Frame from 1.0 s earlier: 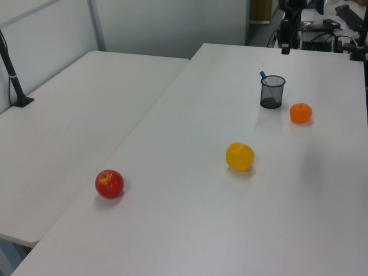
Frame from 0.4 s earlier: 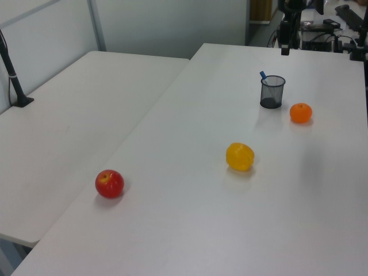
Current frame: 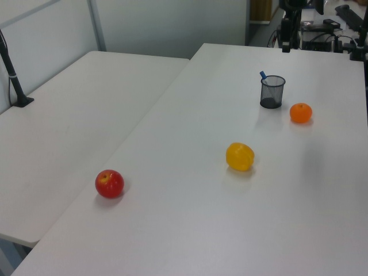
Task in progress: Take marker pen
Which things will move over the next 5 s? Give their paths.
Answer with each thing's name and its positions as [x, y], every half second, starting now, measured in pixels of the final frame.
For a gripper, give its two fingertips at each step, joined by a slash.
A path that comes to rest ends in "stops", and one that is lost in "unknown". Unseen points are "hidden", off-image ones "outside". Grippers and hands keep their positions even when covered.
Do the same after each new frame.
blue and white marker pen: [269, 88] [269, 88] [269, 88] [269, 88] [269, 88] [269, 88] [270, 87] [269, 83] [266, 56] [260, 67] [258, 100]
gripper: [292, 39]/[285, 52] [298, 32]/[291, 43] [289, 36]/[279, 47] [275, 58]/[266, 69] [269, 67]/[261, 77] [266, 73]/[261, 79] [264, 75]/[262, 78] [262, 71]/[261, 73] [261, 43]/[260, 44] [255, 50]/[252, 52] [248, 85]/[246, 88]

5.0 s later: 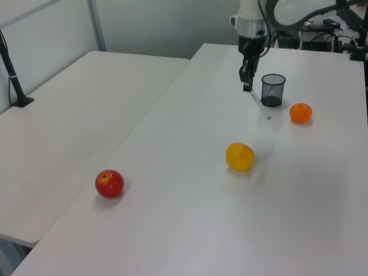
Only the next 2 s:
blue and white marker pen: [258, 102] [262, 124] [262, 129] [253, 143] [252, 144]
gripper: [248, 87]/[247, 90] [251, 111]/[249, 113] [251, 115]/[249, 118] [252, 107]/[246, 120] [253, 90]/[246, 103]

